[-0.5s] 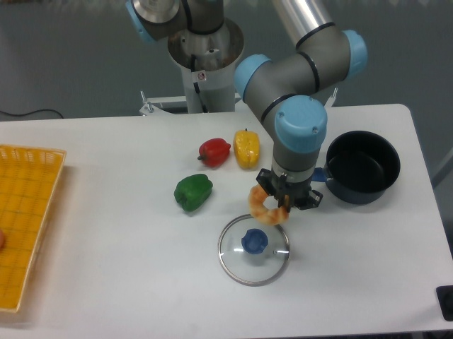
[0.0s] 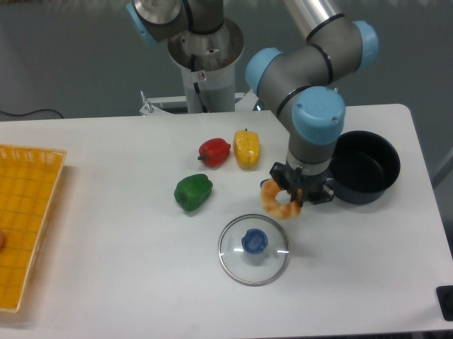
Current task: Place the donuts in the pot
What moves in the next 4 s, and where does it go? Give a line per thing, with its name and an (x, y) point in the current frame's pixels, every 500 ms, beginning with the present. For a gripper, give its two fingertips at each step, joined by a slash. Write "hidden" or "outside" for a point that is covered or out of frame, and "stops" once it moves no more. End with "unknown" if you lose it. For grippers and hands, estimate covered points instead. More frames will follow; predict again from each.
orange glazed donut: (280, 199) (305, 185) (330, 171) (355, 157) (366, 161) (373, 171) (374, 181) stops
gripper: (303, 204)/(292, 199) (324, 189)/(314, 184) (354, 173)/(344, 167) (377, 164)/(368, 158) (388, 168)/(378, 161) (397, 174)/(377, 161) (400, 179)/(366, 157) (398, 180)/(364, 159) (383, 190)/(349, 165)

